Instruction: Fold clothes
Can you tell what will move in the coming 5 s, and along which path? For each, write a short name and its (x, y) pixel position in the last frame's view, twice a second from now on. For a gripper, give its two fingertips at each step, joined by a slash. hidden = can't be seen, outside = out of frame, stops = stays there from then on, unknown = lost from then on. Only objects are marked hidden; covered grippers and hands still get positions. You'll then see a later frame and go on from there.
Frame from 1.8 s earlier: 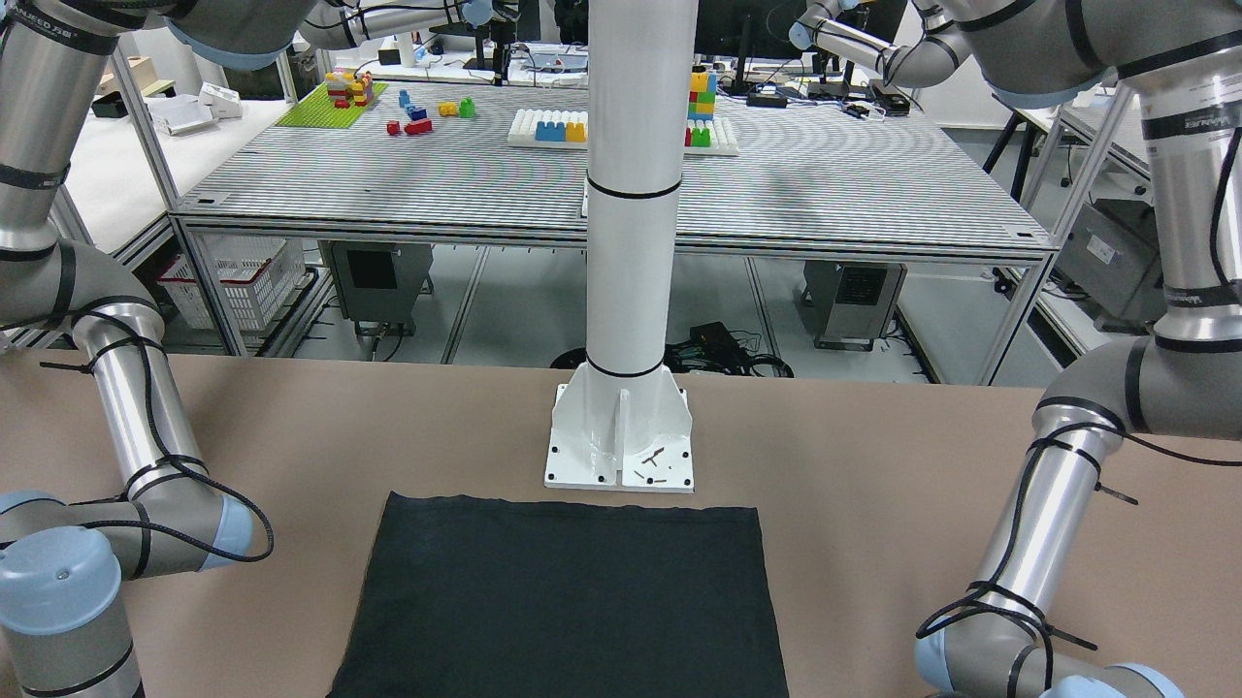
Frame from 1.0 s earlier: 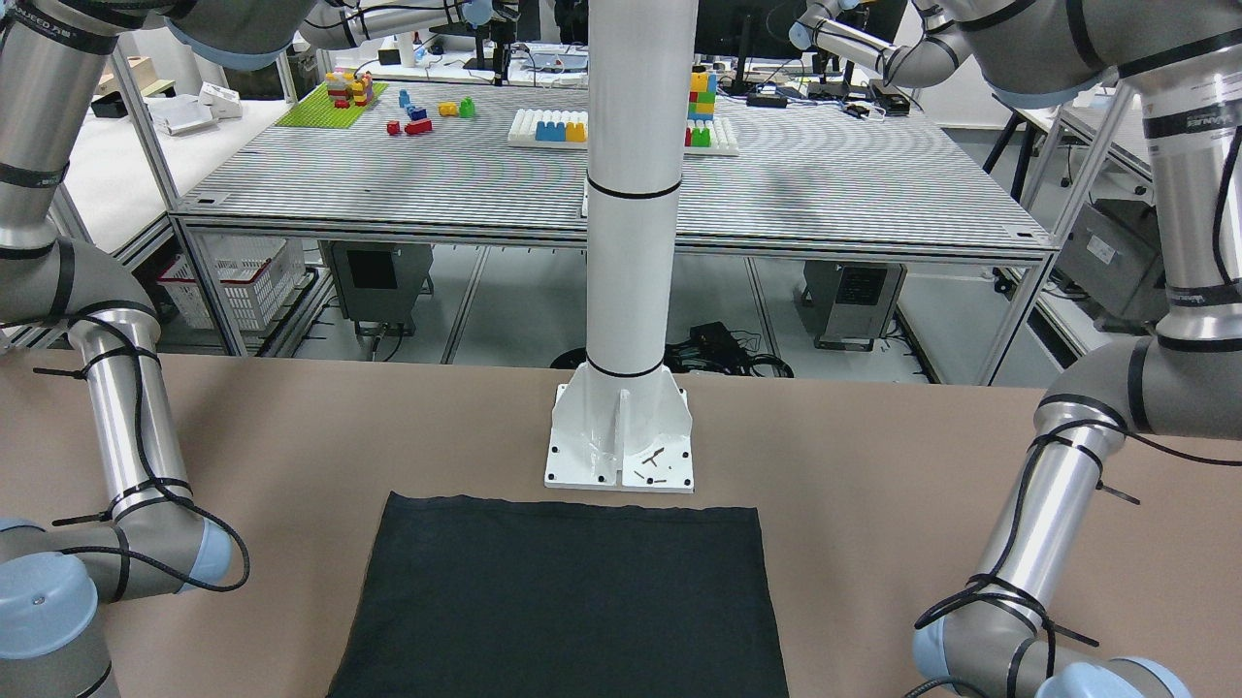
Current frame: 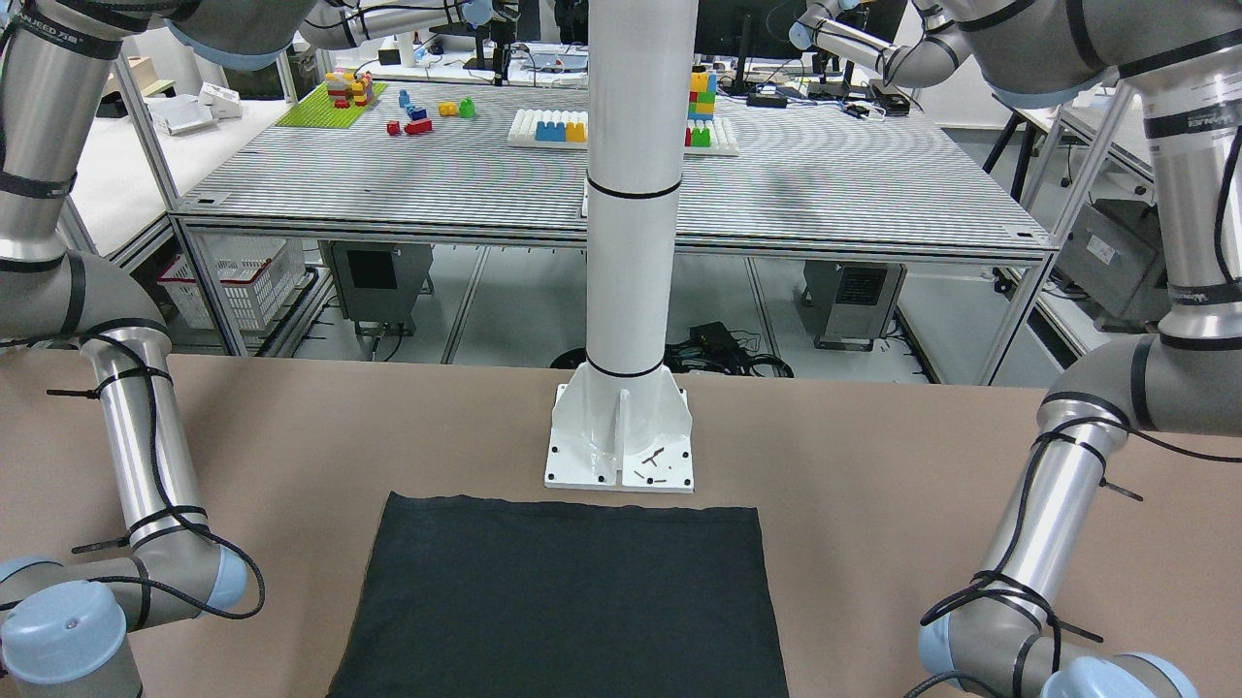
left gripper: outside outside outside outside outside outside outside outside (369, 696)/(439, 694) (370, 635)/(430, 631) (372, 568)/(420, 562)
right gripper: outside outside outside outside outside outside outside outside (602, 694)/(679, 696) (640, 630)/(708, 634) (683, 559)/(739, 567)

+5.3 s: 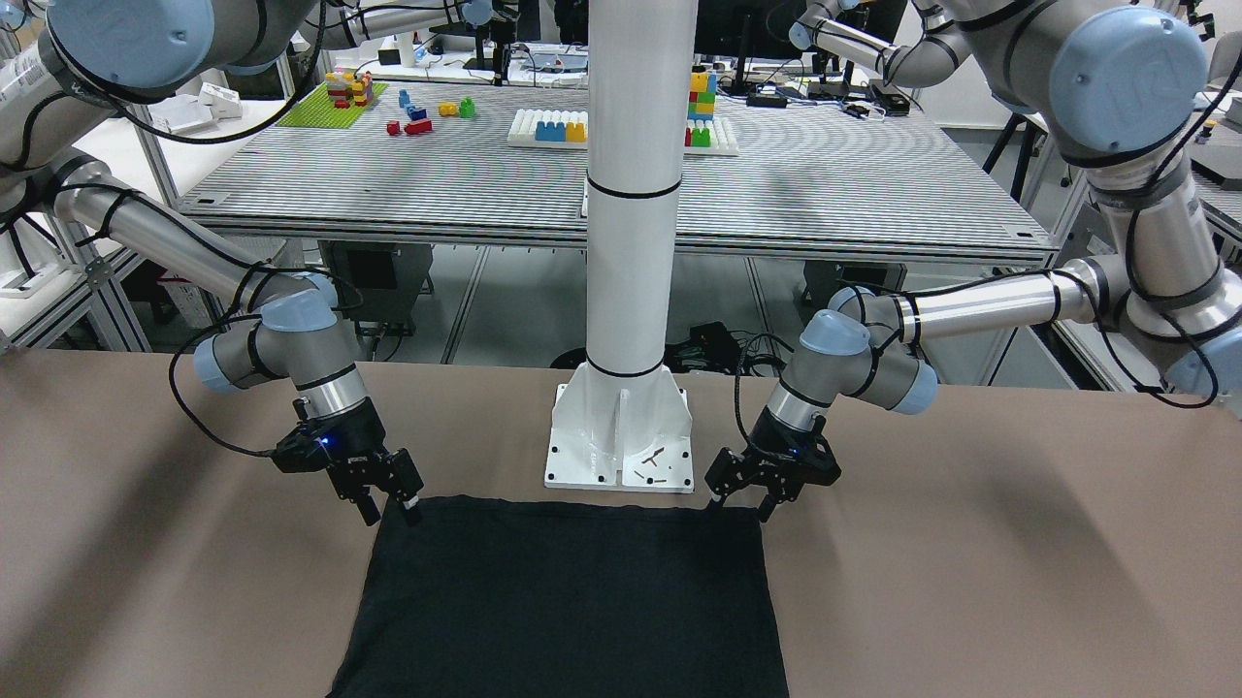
black T-shirt: (565, 603) (565, 603) (565, 603) (565, 603) (565, 603) (565, 603) (565, 603) (565, 603) (567, 596) (571, 585) (575, 573)
left gripper: (373, 522)/(413, 514) (373, 522)/(413, 514) (373, 522)/(412, 517) (372, 521)/(410, 519) (367, 516)/(404, 514) (366, 510)/(400, 508) (380, 503)/(403, 501) (393, 495)/(405, 493) (403, 472)/(411, 470) (412, 440)/(419, 436) (421, 408)/(427, 403)
right gripper: (712, 510)/(761, 520) (722, 510)/(770, 521) (731, 513)/(759, 519) (737, 515)/(749, 517) (736, 513)/(746, 514) (735, 511)/(743, 512) (734, 510)/(741, 511) (732, 509)/(740, 510) (734, 485)/(741, 488) (737, 449)/(743, 453) (740, 412)/(746, 418)

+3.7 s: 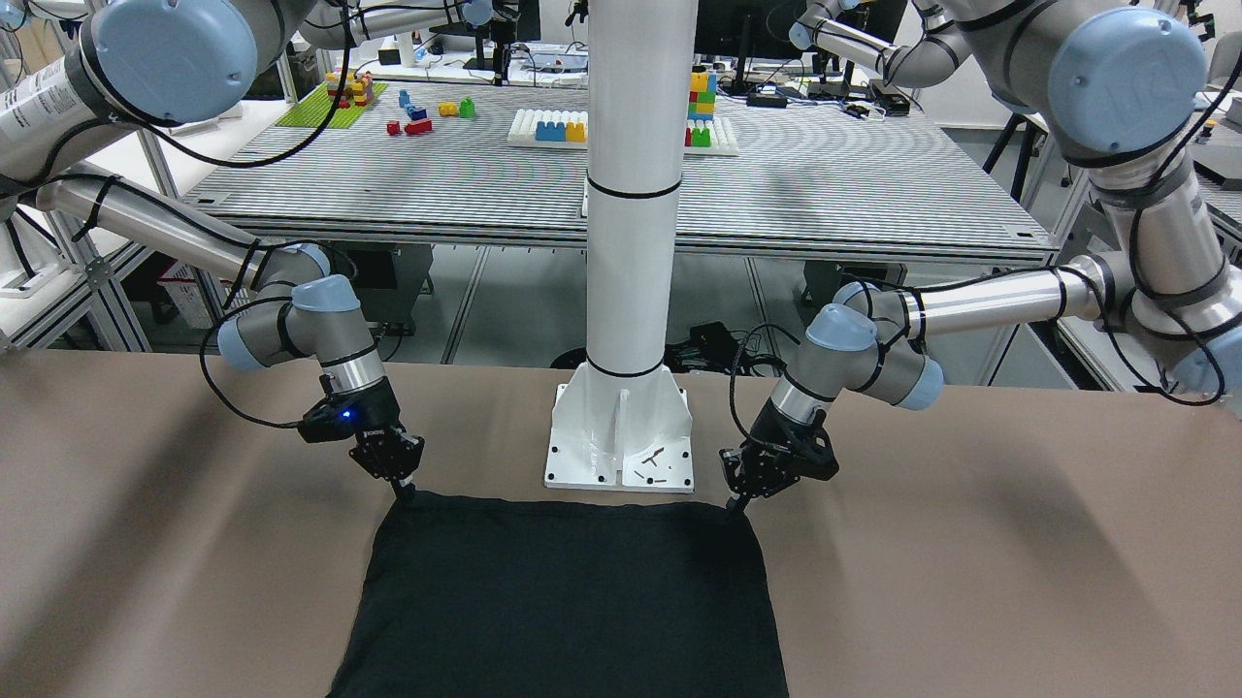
black T-shirt: (565, 603) (569, 592) (572, 580) (576, 569) (572, 594) (567, 622) (556, 634) (545, 645) (535, 656) stops
left gripper: (398, 493)/(406, 491) (407, 460)/(414, 457) (415, 428)/(422, 424) (424, 396)/(430, 391) (387, 449)/(394, 443) (345, 510)/(353, 505) (328, 571)/(342, 567) (310, 631)/(332, 629) (293, 691)/(321, 691) (272, 696)/(330, 696) (262, 696)/(339, 696)
right gripper: (732, 508)/(739, 510) (735, 472)/(742, 475) (738, 435)/(744, 440) (741, 399)/(747, 405) (747, 483)/(754, 488) (753, 578)/(761, 582) outside outside outside outside outside

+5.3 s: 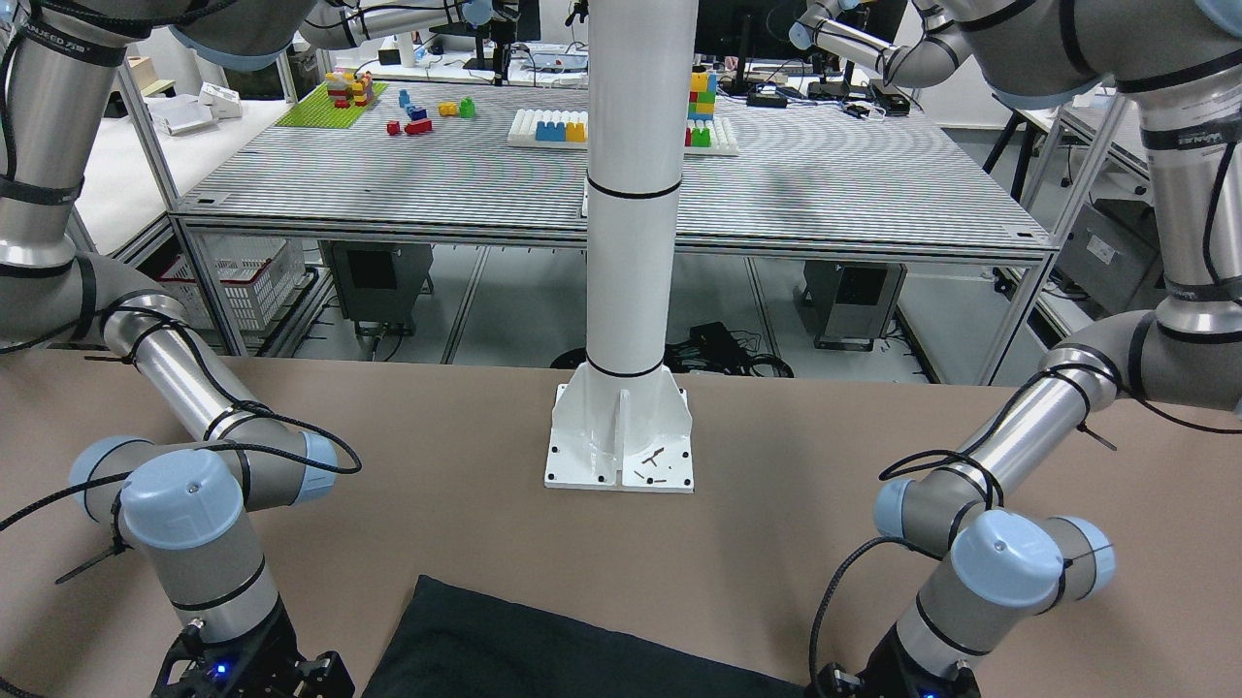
left gripper: (262, 696)/(344, 696) (262, 696)/(344, 696) (262, 696)/(344, 696) (265, 696)/(346, 696) (268, 696)/(347, 696) (287, 696)/(360, 695) (308, 696)/(373, 694) (338, 696)/(378, 694) outside outside outside
right gripper: (825, 696)/(883, 696) (818, 694)/(868, 696) (811, 692)/(854, 696) outside outside outside outside outside outside outside outside

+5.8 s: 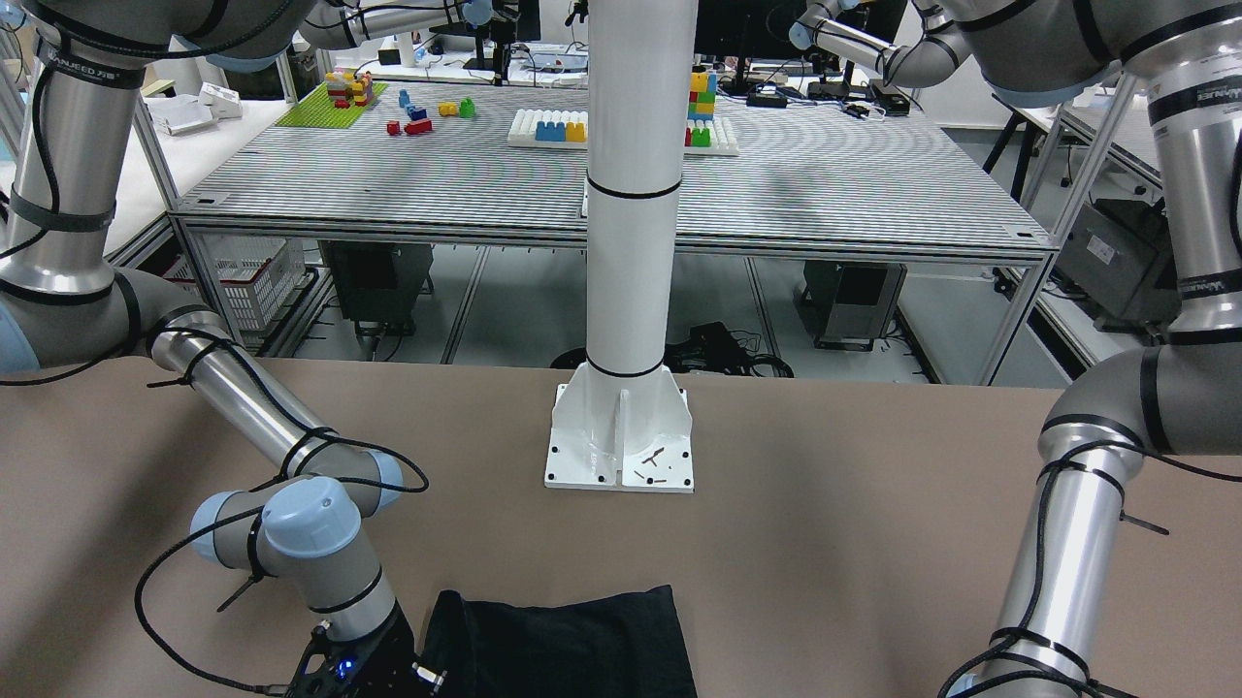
left gripper: (419, 696)/(433, 692) (418, 695)/(444, 687) (416, 693)/(454, 683) (417, 685)/(467, 672) (428, 634)/(492, 630) (437, 618)/(491, 618) (445, 616)/(481, 616) (453, 614)/(474, 614) (456, 611)/(464, 611) (433, 603)/(441, 603) (421, 599)/(429, 599)

